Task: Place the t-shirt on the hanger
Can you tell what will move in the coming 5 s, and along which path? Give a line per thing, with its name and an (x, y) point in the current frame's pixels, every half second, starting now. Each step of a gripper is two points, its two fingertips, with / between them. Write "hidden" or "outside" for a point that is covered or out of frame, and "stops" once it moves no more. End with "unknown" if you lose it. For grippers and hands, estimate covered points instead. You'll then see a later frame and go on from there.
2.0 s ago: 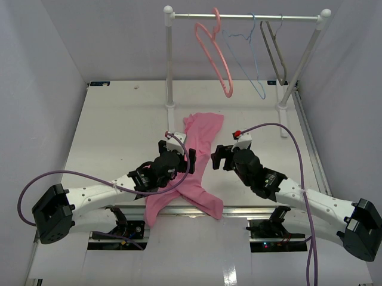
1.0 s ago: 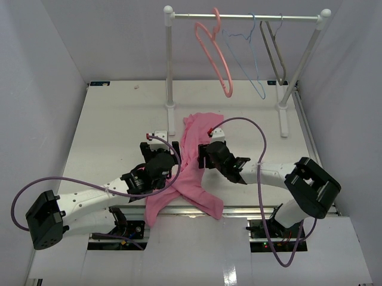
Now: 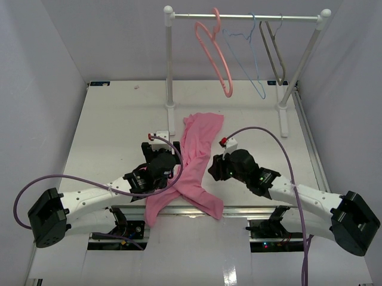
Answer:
pink t-shirt: (190, 167) (192, 168) (193, 169) (201, 167) (208, 165) (212, 159) (216, 153) (211, 153) (207, 154) stops
left gripper: (145, 144)/(177, 142) (142, 145)/(174, 143) (138, 146)/(170, 144) (162, 176)/(185, 166) (184, 204)/(199, 187) (183, 189)/(191, 180) (181, 173)/(184, 173) (178, 168)/(182, 167) (173, 163)/(181, 161) stops
right gripper: (209, 172)/(221, 176) (217, 166)/(224, 168) (226, 161)/(227, 160) (236, 158)/(238, 157) (247, 155)/(248, 154) (252, 156)/(254, 155) (258, 157)/(260, 155) (246, 152)/(251, 151) (234, 146)/(244, 147) (218, 157)/(228, 161) (201, 170)/(209, 177)

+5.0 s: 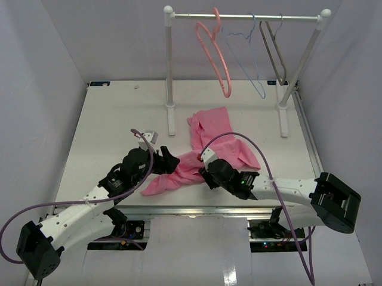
left gripper: (174, 164)/(180, 160) (176, 167)/(182, 162) (179, 168)/(183, 164) (180, 159)/(187, 156) (181, 151)/(189, 149) (179, 151)/(184, 150) (176, 152)/(179, 151) (174, 154)/(177, 154) (173, 156)/(175, 156) (176, 158)/(179, 157) (180, 160)/(182, 159)
right gripper: (200, 170)/(208, 178) (199, 163)/(204, 165) (198, 156)/(200, 154) (197, 150)/(199, 148) (197, 146)/(198, 144) (199, 147)/(201, 145) (201, 149)/(202, 147) (201, 153)/(202, 151) (201, 157)/(202, 155) (205, 154)/(207, 152) (209, 152)/(211, 150)

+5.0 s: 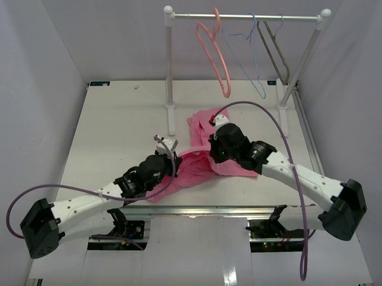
pink plastic hanger: (214, 52) (214, 52) (214, 52) (214, 52) (214, 52) (214, 52) (213, 52) (209, 52) (209, 51) (209, 51) (214, 77)
left gripper: (180, 160)/(182, 159) (175, 158)/(178, 157) (171, 156)/(173, 155) stops
right gripper: (209, 152)/(211, 150) (207, 148)/(209, 146) (204, 142)/(208, 139) (206, 112)/(223, 110) (208, 85)/(229, 81) (216, 63)/(235, 61) (213, 65)/(227, 63) (214, 67)/(217, 66) (215, 64)/(218, 63) (217, 64)/(220, 62) (226, 89)/(228, 87)

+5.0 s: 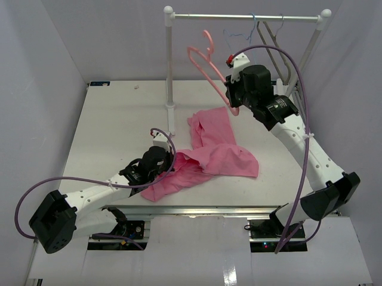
pink t-shirt: (204, 157) (204, 156) (203, 154) (203, 153) (202, 153) (202, 152) (202, 149) (203, 145) (200, 145) (199, 143) (194, 142)
pink plastic hanger: (213, 74) (221, 120) (228, 144) (222, 156) (223, 164) (220, 167) (214, 164) (206, 156) (201, 148) (194, 141) (187, 142)
left gripper: (172, 156)/(174, 155) (184, 154)/(186, 153) (182, 146)/(184, 144) (179, 141)/(181, 139) (176, 139)/(178, 138) (177, 138)/(178, 136) (183, 137)/(185, 135) (193, 135)/(194, 133) (195, 132)/(196, 129) (191, 121)/(192, 118) (188, 125)/(191, 122)
right gripper: (225, 85)/(227, 83) (235, 141)/(237, 138) (245, 169)/(247, 166) (244, 181)/(246, 179) (248, 189)/(249, 187) (245, 191)/(247, 189) (238, 187)/(239, 184) (228, 178)/(229, 175) (223, 170)/(225, 167) (217, 162)/(219, 159) (212, 160)/(213, 157)

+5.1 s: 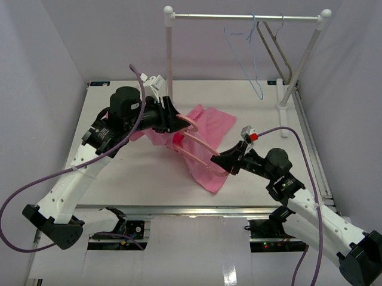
pink t-shirt: (192, 142) (192, 145) (192, 150) (180, 162) (178, 167) (176, 170) (174, 171) (175, 170) (178, 167) stops
pink plastic hanger: (186, 143) (188, 144) (188, 157) (186, 171) (183, 173) (180, 173) (179, 163) (176, 149) (171, 135) stops
left gripper: (188, 126)/(190, 123) (165, 139)/(172, 132) (147, 153)/(156, 146) (161, 173)/(166, 168) (164, 180)/(166, 177) (164, 178)/(166, 176) (168, 170)/(169, 167) (167, 156)/(169, 154) (165, 143)/(166, 141) stops
right gripper: (211, 160)/(213, 157) (214, 162)/(215, 159) (215, 172)/(217, 168) (217, 182)/(218, 178) (216, 180)/(217, 176) (215, 173)/(217, 168) (218, 153)/(227, 141) (214, 150)/(222, 141) (189, 167)/(192, 163) (175, 168)/(181, 161) (177, 161)/(181, 156)

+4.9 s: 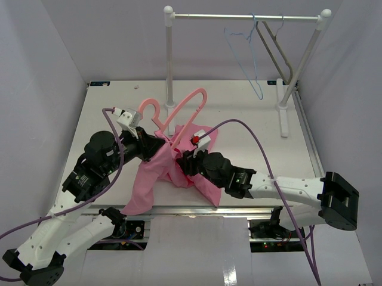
pink t-shirt: (177, 167) (176, 167) (172, 168) (172, 169) (178, 165) (179, 165) (181, 166) (185, 167) (189, 167) (190, 167) (195, 163)
pink plastic hanger: (169, 133) (167, 136) (168, 139) (171, 143) (176, 149) (180, 153) (183, 154) (186, 162) (189, 166) (189, 166) (199, 155)
left gripper: (164, 142)/(165, 140) (162, 144)/(164, 142) (162, 149)/(164, 146) (163, 155)/(165, 152) (167, 162)/(168, 160) (169, 165)/(170, 162) (173, 164)/(174, 162) (180, 168)/(181, 166) (181, 175)/(183, 172) (181, 175)/(183, 172) (178, 166)/(180, 162)
right gripper: (176, 161)/(181, 156) (181, 159)/(183, 157) (185, 157)/(187, 155) (192, 152)/(194, 149) (223, 132)/(224, 130) (229, 126)/(230, 123) (222, 127)/(224, 124) (203, 152)/(205, 147) (196, 159)/(201, 147) (181, 155)/(183, 149) (195, 142)/(196, 139)

